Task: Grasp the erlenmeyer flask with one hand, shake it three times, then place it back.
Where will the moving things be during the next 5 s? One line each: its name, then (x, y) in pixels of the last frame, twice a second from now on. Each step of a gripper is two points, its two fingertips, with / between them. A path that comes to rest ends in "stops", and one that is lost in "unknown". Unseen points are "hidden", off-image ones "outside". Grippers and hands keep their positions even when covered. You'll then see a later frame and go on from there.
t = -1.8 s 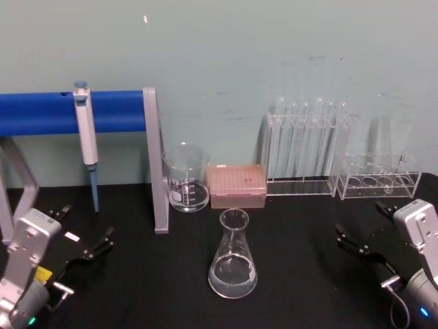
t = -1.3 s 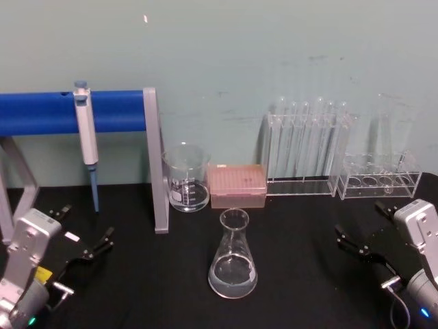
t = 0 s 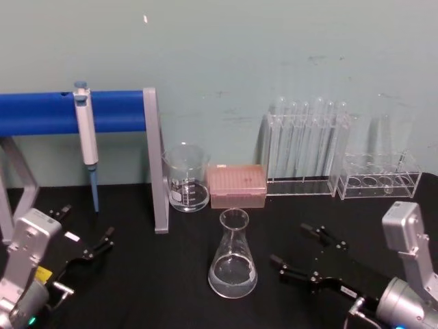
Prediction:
robot's right gripper: (277, 263)/(306, 233) (254, 259)/(280, 227) (244, 253)/(268, 222) (234, 251)/(258, 220) (227, 247)/(250, 217) (225, 244)/(248, 214) (222, 245)/(245, 215) (222, 245)/(244, 215) (222, 244)/(243, 216) (227, 237)/(238, 222) (228, 236)/(238, 222)

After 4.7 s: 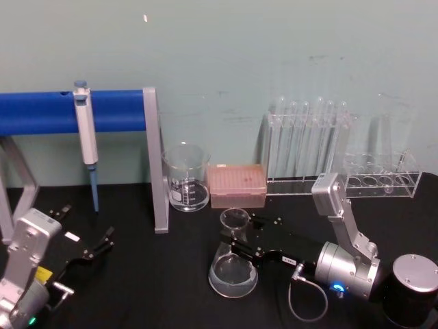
glass erlenmeyer flask: (233, 257) (233, 257) (235, 253) (233, 232) (235, 222) (233, 223) (218, 234) (206, 245) (226, 227) (266, 203) (301, 192)
robot's right gripper: (228, 236)/(238, 222) (228, 236)/(238, 222) (230, 232)/(240, 218) (230, 210)/(242, 196) (232, 200)/(244, 187) (232, 201)/(244, 187) (214, 214)/(225, 198) (202, 226)/(212, 209) (220, 206)/(233, 191) (270, 178)/(286, 167) (307, 169)/(323, 160)

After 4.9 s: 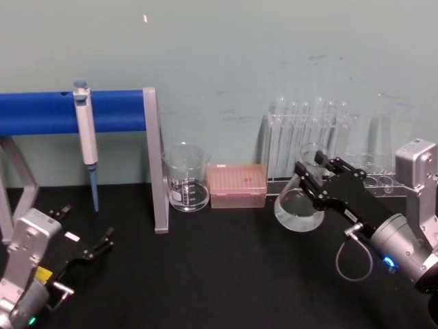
glass erlenmeyer flask: (302, 191) (296, 193) (249, 213) (208, 246) (205, 246) (239, 222) (288, 197) (297, 197) (269, 207) (220, 239) (204, 250)
robot's right gripper: (303, 169)/(320, 161) (297, 171)/(313, 162) (247, 192)/(261, 179) (205, 226)/(216, 208) (203, 226)/(214, 208) (235, 198)/(248, 184) (290, 175)/(305, 165) (302, 174)/(318, 164) (271, 183)/(286, 172) (214, 219)/(226, 202) (198, 233)/(209, 214)

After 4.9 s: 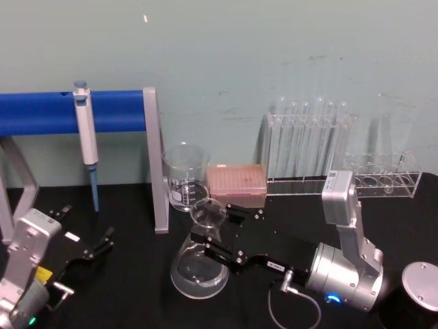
glass erlenmeyer flask: (201, 253) (213, 241) (262, 214) (289, 199) (273, 208) (247, 223) (233, 233) (229, 234) (229, 235) (228, 237) (227, 242)
robot's right gripper: (198, 233)/(209, 214) (212, 219)/(224, 202) (265, 187)/(280, 175) (290, 178)/(306, 167) (274, 186)/(289, 174) (249, 200)/(262, 187) (229, 212)/(242, 198) (227, 213)/(240, 199) (226, 213)/(239, 199) (226, 214)/(238, 200) (224, 219)/(236, 205)

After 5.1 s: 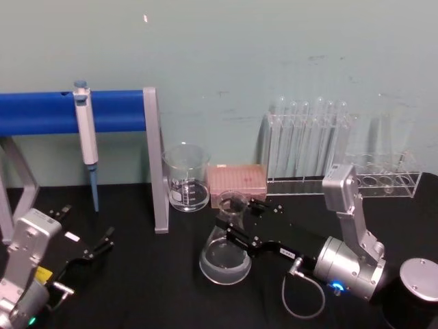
glass erlenmeyer flask: (227, 243) (226, 249) (225, 253) (224, 255) (225, 257) (225, 261) (224, 263) stops
robot's right gripper: (223, 220)/(235, 206) (222, 227)/(233, 213) (220, 232)/(232, 218) (220, 233)/(231, 219) (220, 235)/(231, 222) (220, 239)/(231, 226) (219, 242)/(230, 228) (219, 242)/(230, 229) (219, 242)/(230, 229) (219, 242)/(230, 229) (215, 248)/(234, 225)

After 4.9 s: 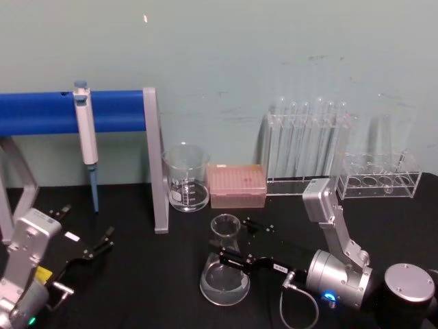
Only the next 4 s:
robot's right gripper: (216, 246)/(233, 226) (213, 252)/(237, 222) (213, 252)/(237, 222) (229, 262)/(253, 230) (268, 236)/(297, 210) (286, 208)/(323, 190) (290, 217)/(328, 204) (290, 225)/(327, 212) (289, 225)/(326, 212)

